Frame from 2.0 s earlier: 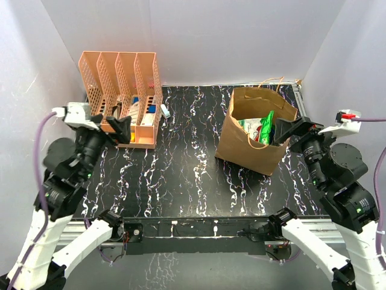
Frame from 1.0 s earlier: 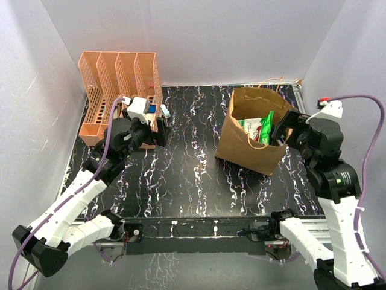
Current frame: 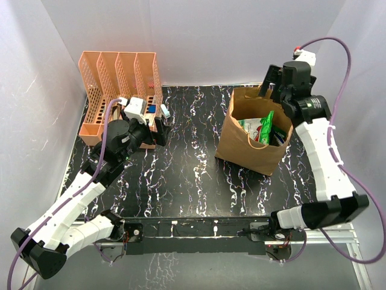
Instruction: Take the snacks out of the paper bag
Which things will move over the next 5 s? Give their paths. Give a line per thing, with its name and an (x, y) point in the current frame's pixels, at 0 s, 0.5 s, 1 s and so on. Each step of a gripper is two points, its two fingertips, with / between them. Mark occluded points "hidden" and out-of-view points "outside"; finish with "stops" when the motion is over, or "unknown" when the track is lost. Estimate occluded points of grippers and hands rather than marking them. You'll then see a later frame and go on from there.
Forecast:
brown paper bag: (255, 130) (255, 130) (250, 130) (218, 129) (185, 125) (181, 125) (180, 125) (180, 125) (180, 125) (183, 127) (192, 147)
green Chuba chips bag: (256, 131) (256, 131) (254, 132) (222, 123) (179, 125) (172, 126) (172, 126) (172, 126) (173, 126) (180, 132) (187, 150)
robot's left gripper: (148, 120)/(170, 126) (148, 121)/(170, 126) (151, 121)/(173, 127) (157, 124)/(177, 129) (164, 122)/(182, 125) (159, 128)/(176, 128) (155, 122)/(174, 118) (158, 132)/(175, 126) (170, 131)/(179, 126) (173, 127)/(174, 126) (157, 123)/(158, 122)
robot's right gripper: (265, 88)/(290, 96) (265, 78)/(285, 85) (250, 73)/(251, 73) (190, 94)/(191, 93) (168, 111)/(168, 110) (163, 109)/(173, 103) (187, 71)/(208, 67) (172, 70)/(184, 68) (177, 71)/(178, 71) (191, 71)/(193, 71) (214, 92)/(215, 92)

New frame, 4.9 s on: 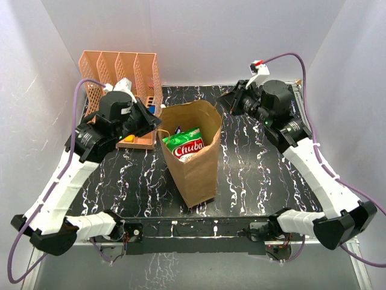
brown paper bag: (192, 149) (191, 137) (187, 137) (187, 137) (187, 137) (187, 137) (187, 137) (186, 138) (172, 149) (168, 153) (167, 155)
green Chuba chips bag: (187, 151) (189, 141) (186, 139) (186, 139) (186, 139) (187, 139) (187, 139) (187, 137) (171, 146) (166, 152) (166, 154)
robot's left gripper: (159, 120)/(160, 120) (158, 113)/(159, 113) (147, 120)/(156, 113) (146, 124)/(162, 112) (138, 118)/(155, 107) (149, 117)/(157, 105) (154, 108)/(156, 104) (153, 100)/(153, 100) (135, 98)/(136, 97) (144, 111)/(145, 111) (160, 121)/(160, 121)
robot's right gripper: (217, 98)/(218, 98) (221, 108)/(222, 108) (221, 109)/(222, 109) (222, 110)/(223, 110) (223, 112)/(224, 111) (223, 112)/(225, 112) (223, 112)/(225, 112) (224, 114)/(226, 114) (211, 133)/(212, 132) (210, 156)/(210, 155) (228, 167)/(236, 167)

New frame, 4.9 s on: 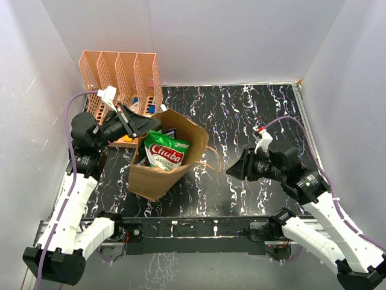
brown paper bag: (166, 155) (170, 156) (167, 155) (170, 157) (173, 156) (170, 158) (164, 168) (163, 173) (165, 177) stops
green Chuba chips bag: (165, 153) (168, 155) (166, 154) (168, 151) (170, 150) (168, 155) (161, 166) (161, 171) stops
robot's left gripper: (159, 121)/(160, 121) (160, 119)/(160, 119) (159, 117)/(159, 117) (156, 117)/(156, 117) (162, 102)/(163, 102) (160, 110)/(160, 110) (158, 121)/(158, 121) (159, 135)/(159, 134) (158, 136)/(158, 135) (158, 139)/(158, 138) (157, 144)/(157, 144)
robot's right gripper: (226, 171)/(232, 170) (224, 135)/(241, 127) (184, 144)/(190, 128) (173, 154)/(178, 137) (171, 151)/(177, 135) (168, 182)/(169, 164) (149, 202)/(150, 184) (171, 187)/(177, 170) (167, 177)/(177, 159) (169, 174)/(183, 155) (162, 174)/(177, 155)

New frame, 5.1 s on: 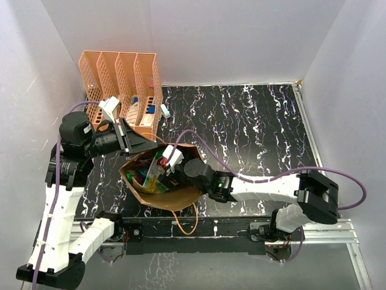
brown paper bag: (163, 177) (165, 181) (165, 182) (161, 171) (158, 165) (158, 162) (158, 159) (159, 157) (160, 159) (160, 159) (163, 167)
green Chuba chips bag: (159, 173) (157, 188) (157, 193) (158, 186) (157, 165) (180, 141) (210, 112) (235, 96) (249, 104) (264, 118) (265, 118)
blue snack packet: hidden (164, 163) (164, 163) (160, 158) hidden hidden hidden (163, 151) (163, 152) (163, 152) (164, 160)
robot's left gripper: (157, 144)/(157, 144) (155, 145)/(155, 144) (154, 145)/(154, 144) (152, 145)/(152, 145) (150, 145)/(150, 144) (143, 144)/(144, 144) (144, 144)/(144, 143) (146, 145)/(147, 145) (144, 147)/(145, 147) (144, 148)/(144, 147) (147, 150)/(147, 150)
robot's right gripper: (159, 175)/(173, 156) (157, 187)/(160, 175) (168, 194)/(169, 181) (158, 180)/(158, 178) (158, 154)/(159, 152) (196, 103)/(197, 101) (243, 61)/(245, 61) (248, 80)/(250, 81) (269, 103)/(269, 104) (291, 127)/(297, 140) (224, 115)/(238, 118)

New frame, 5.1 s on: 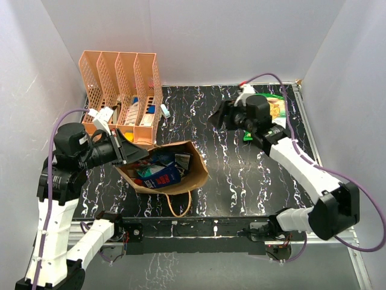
brown paper bag: (164, 169) (166, 178) (163, 179) (164, 180) (164, 181) (164, 184) (163, 181) (164, 181) (165, 176) (166, 172) (165, 169)
blue snack packet: (164, 161) (164, 171) (164, 172) (164, 173) hidden hidden (162, 179) (163, 179) (176, 158) (203, 119) (235, 92)
robot's left gripper: (148, 152)/(148, 152) (151, 162)/(151, 162) (151, 163)/(152, 163) (152, 164)/(152, 164) (151, 164)/(152, 164) (152, 165)/(152, 165) (150, 162)/(151, 162) (149, 162)/(150, 162) (149, 163)/(149, 163) (144, 164)/(145, 164) (145, 164)/(145, 163)
robot's right gripper: (209, 119)/(222, 118) (186, 163)/(188, 150) (163, 208)/(162, 193) (167, 183)/(171, 168) (171, 170)/(176, 156) (173, 174)/(175, 168) (171, 178)/(172, 176) (169, 181)/(170, 179) (180, 142)/(181, 140) (230, 101)/(232, 100) (249, 90)/(250, 90)

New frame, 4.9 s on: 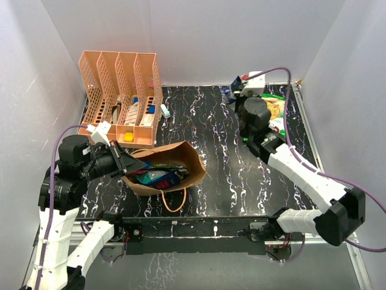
brown paper bag: (165, 169) (164, 167) (162, 165) (162, 164) (163, 167) (163, 178) (162, 184) stops
blue snack packet: (233, 91) (252, 95) (261, 110) (265, 114) stops
robot's left gripper: (144, 163)/(145, 163) (146, 164)/(147, 164) (148, 163)/(148, 163) (148, 161)/(149, 161) (149, 163)/(150, 163) (148, 160)/(149, 160) (150, 157)/(150, 157) (150, 159)/(150, 159) (151, 162)/(151, 162) stops
robot's right gripper: (243, 91)/(245, 91) (262, 88)/(263, 90) (272, 110)/(272, 112) (267, 119)/(272, 132) (209, 133)/(221, 129) (171, 168)/(173, 148) (162, 226)/(159, 213) (164, 208)/(166, 194) (164, 188)/(167, 176) (165, 184)/(168, 173) (167, 180)/(167, 178)

